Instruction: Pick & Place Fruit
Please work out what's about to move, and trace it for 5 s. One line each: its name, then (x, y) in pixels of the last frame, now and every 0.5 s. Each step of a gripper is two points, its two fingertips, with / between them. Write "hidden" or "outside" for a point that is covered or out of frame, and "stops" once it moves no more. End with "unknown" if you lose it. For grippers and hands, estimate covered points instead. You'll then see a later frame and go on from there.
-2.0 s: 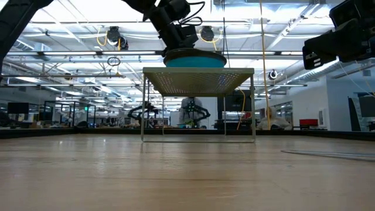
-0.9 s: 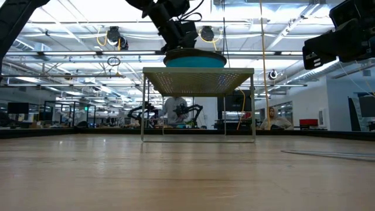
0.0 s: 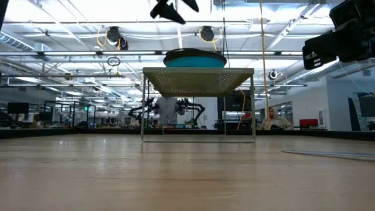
robot's left gripper: (186, 23)/(198, 12) outside outside (196, 4)/outside (201, 11)/outside (162, 9)/outside (129, 2)/outside (108, 11)/outside (98, 24)/outside (91, 38)/(76, 9) (90, 50)/(74, 22)
robot's right gripper: (307, 44)/(307, 44) (307, 44)/(307, 44) (307, 44)/(307, 44) (307, 44)/(307, 44) (307, 47)/(307, 47) (307, 46)/(307, 46) (306, 46)/(306, 46) (299, 45)/(299, 45) (293, 33)/(293, 33) (290, 9)/(290, 9) outside

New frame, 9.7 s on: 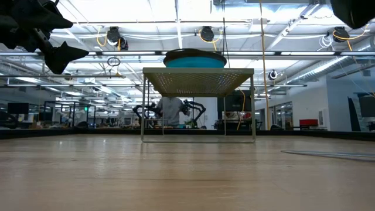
knife with cream handle: (343, 155) (343, 155) (343, 155) (343, 155) (343, 155) (343, 155) (343, 155) (341, 156) (341, 155) (340, 148) (335, 127)

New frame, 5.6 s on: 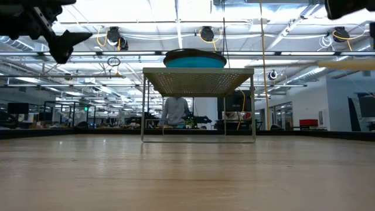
knife with cream handle: (321, 65) (297, 42) (273, 19) (253, 1) hidden (226, 1) (222, 2) (220, 3) stops
robot's left gripper: (92, 34)/(75, 2) (99, 24)/outside (118, 9)/outside outside outside outside outside outside outside outside (205, 4)/outside
robot's right gripper: outside (322, 23)/(323, 32) (274, 5)/(274, 14) outside outside outside outside outside outside outside outside

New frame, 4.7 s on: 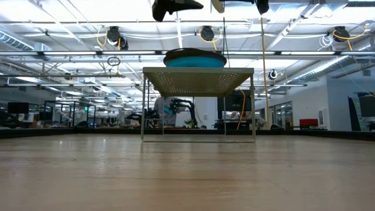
knife with cream handle: (217, 3) (217, 2) (218, 2) (218, 2) (218, 2) (216, 4) (209, 5) (199, 4) (186, 1) (171, 1) (156, 0)
robot's left gripper: (205, 3)/outside (204, 7)/outside (211, 2)/outside outside outside outside outside outside outside outside (178, 0)/outside
robot's right gripper: outside outside outside outside outside outside/(215, 2) outside/(221, 15) outside/(230, 11) (252, 24)/(253, 31) (273, 35)/(273, 36) (303, 55)/(303, 55)

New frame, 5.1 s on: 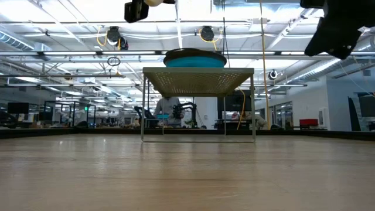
knife with cream handle: (154, 0) (167, 4) (181, 7) (190, 28) (190, 32) (196, 45) (198, 58) (196, 66) hidden hidden hidden
robot's left gripper: outside outside (182, 12)/(183, 10) (184, 46)/(185, 45) (177, 48)/(177, 47) (179, 60)/(179, 60) (178, 70)/(177, 71) (176, 74)/(176, 75) stops
robot's right gripper: (306, 55)/(306, 55) (317, 14)/(317, 14) (331, 8)/(331, 8) (336, 4)/(336, 4) (330, 3)/(330, 3) stops

